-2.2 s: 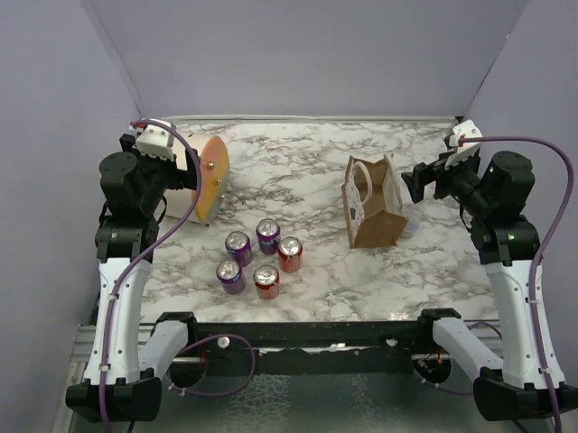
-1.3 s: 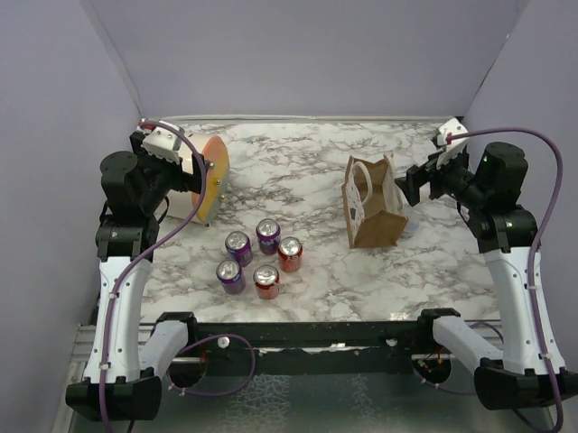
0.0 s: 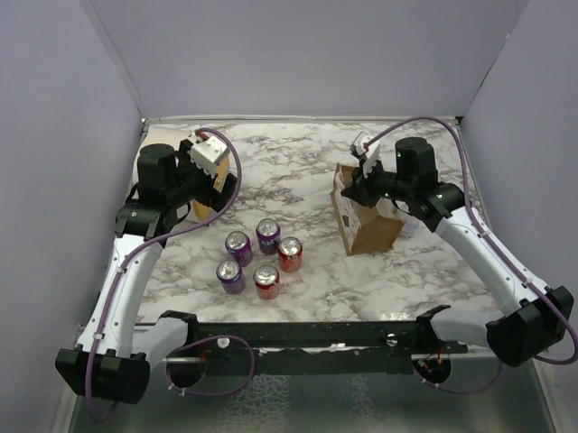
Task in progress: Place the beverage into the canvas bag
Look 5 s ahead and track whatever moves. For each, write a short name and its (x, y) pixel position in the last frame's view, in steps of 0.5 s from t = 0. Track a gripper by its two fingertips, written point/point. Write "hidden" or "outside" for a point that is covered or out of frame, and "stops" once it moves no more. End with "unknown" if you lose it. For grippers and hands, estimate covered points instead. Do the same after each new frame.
brown canvas bag: (368, 210) (350, 219) stops
red soda can: (290, 254) (290, 254) (290, 254) (290, 254) (290, 254) (290, 254) (293, 250) (315, 205) (336, 168) (344, 173) (346, 182)
robot's left gripper: (210, 166)/(238, 189) (240, 193)/(258, 222) (249, 202)/(264, 232) (262, 210)/(272, 243) (285, 231)/(286, 263) (293, 238)/(292, 267) (294, 241)/(292, 263) (307, 183)/(308, 212) (331, 139)/(342, 165) (331, 156)/(344, 176) (335, 166)/(348, 185)
robot's right gripper: (341, 191)/(342, 189) (323, 207)/(328, 197) (345, 201)/(363, 174) (350, 193)/(366, 179) (368, 188)/(375, 183) (368, 192)/(374, 187) (368, 193)/(372, 190) (368, 193)/(369, 192) (369, 193)/(370, 192) (369, 191)/(373, 188) (370, 183)/(373, 181)

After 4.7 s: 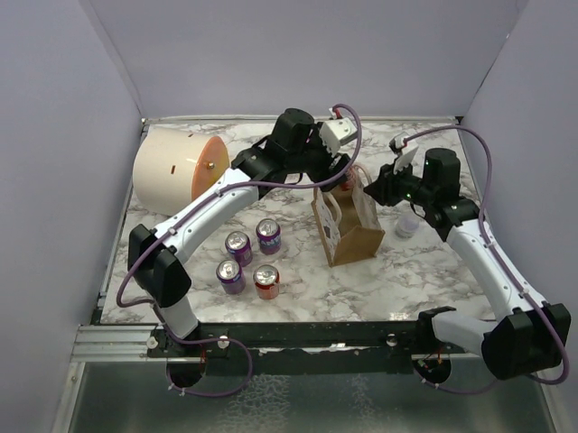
brown canvas bag: (348, 220) (349, 219) (348, 219) (348, 219) (349, 221) (355, 230) (356, 230) (355, 228) (354, 227) stops
red soda can: (344, 176) (347, 187) (349, 191) (350, 193) (354, 195) hidden hidden hidden hidden hidden hidden
robot's left gripper: (333, 158)/(347, 178) (338, 171)/(349, 190) (344, 176)/(354, 194) (342, 176)/(354, 194) (349, 182)/(360, 201) (355, 191)/(364, 212) (350, 200)/(360, 220) (348, 199)/(358, 219) (344, 197)/(357, 215) (345, 190)/(359, 206) (348, 193)/(362, 209)
robot's right gripper: (365, 187)/(370, 184) (377, 183)/(380, 181) (381, 188)/(383, 188) (383, 189)/(385, 188) (382, 189)/(384, 188) (381, 190)/(383, 189) stops

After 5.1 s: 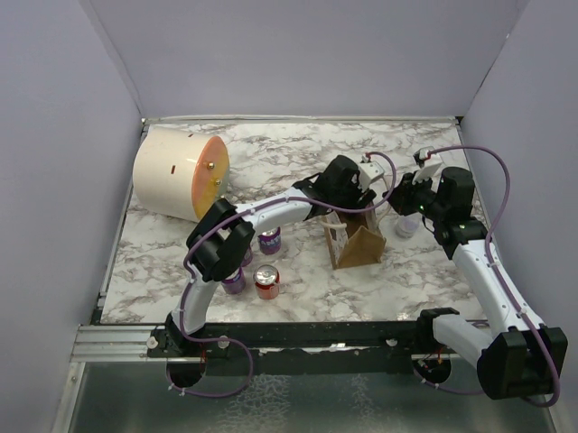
robot's left gripper: (349, 193)/(362, 209) (352, 194)/(368, 216) (357, 184)/(371, 211) (346, 171)/(358, 203) (287, 148)/(305, 182) (248, 183)/(268, 211) (247, 192)/(266, 219) (247, 196)/(265, 224) (248, 203)/(264, 230) (249, 204)/(265, 232) (250, 210)/(262, 239)
robot's right gripper: (385, 193)/(386, 193) (385, 193)/(386, 193) (385, 193)/(387, 192) (384, 193)/(386, 193) (380, 194)/(381, 193) (378, 193)/(379, 192) (374, 195)/(380, 191) (372, 188)/(380, 183) (381, 182)/(384, 181) stops

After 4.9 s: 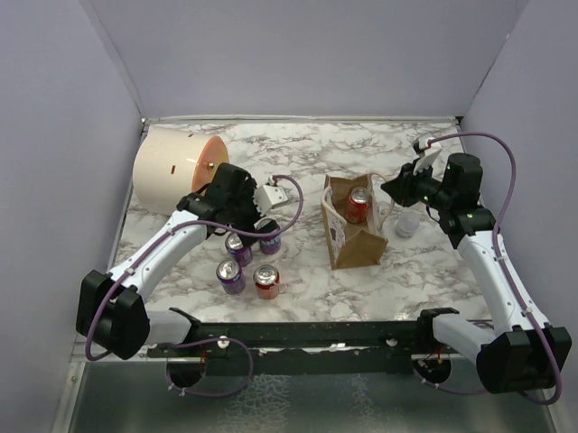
purple soda can: (268, 236) (268, 236) (268, 236) (270, 225) (279, 196) (308, 168) (340, 170) (357, 179) (365, 193) (356, 204) (347, 206)
robot's left gripper: (250, 209)/(263, 237) (254, 217)/(265, 245) (265, 223)/(272, 243) (265, 219)/(271, 238) (266, 183)/(275, 206) (285, 141)/(297, 166) (329, 156)/(338, 178) (353, 163)/(361, 185) (356, 178)/(364, 199) (348, 190)/(356, 209) (339, 192)/(348, 211)
robot's right gripper: (383, 184)/(385, 183) (382, 185)/(385, 183) (382, 185)/(385, 184) (381, 185)/(383, 184) (381, 185)/(382, 184) (379, 186)/(381, 185) (382, 185)/(384, 184) (390, 187)/(392, 187) stops

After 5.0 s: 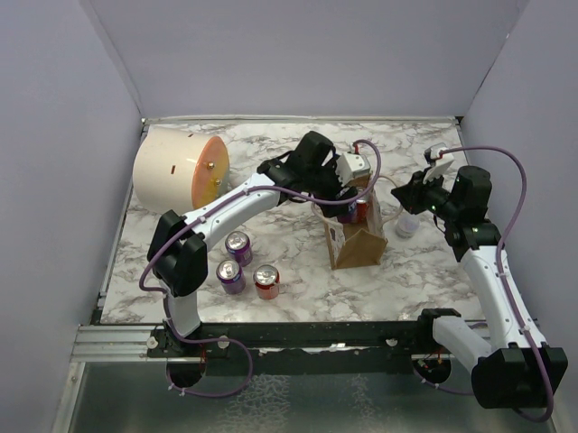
purple soda can: (347, 206) (340, 206) (340, 207) (340, 210) (340, 214) (340, 215) (340, 215) (340, 216) (343, 222) (352, 224) (358, 224)
robot's left gripper: (339, 192)/(348, 211) (334, 193)/(343, 212) (335, 194)/(344, 213) (336, 195)/(344, 214) (335, 197)/(343, 216) (335, 199)/(343, 217) (336, 199)/(344, 217) (335, 202)/(343, 220) (337, 211)/(344, 228) (343, 219)/(350, 235) (350, 221)/(358, 238)

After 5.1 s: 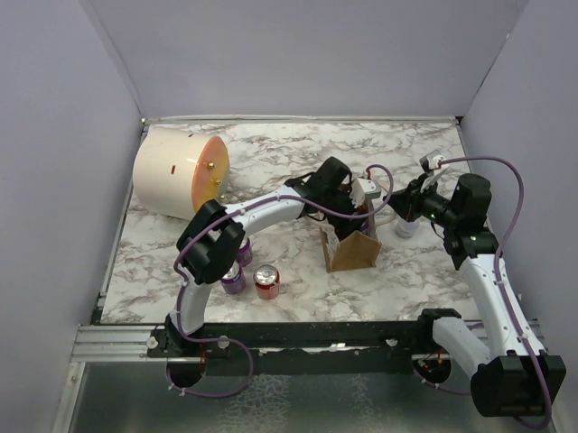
purple soda can: (238, 248) (238, 248) (238, 248) (238, 248) (238, 248) (238, 248) (238, 248) (238, 248) (238, 248) (240, 245) (247, 232)
robot's left gripper: (352, 221)/(360, 238) (355, 220)/(361, 237) (356, 220)/(363, 237) (356, 221)/(363, 238) (357, 216)/(365, 239) (356, 204)/(362, 231) (337, 181)/(344, 214) (254, 194)/(270, 225) (235, 222)/(252, 248) (233, 235)/(246, 253) (242, 211)/(253, 231)

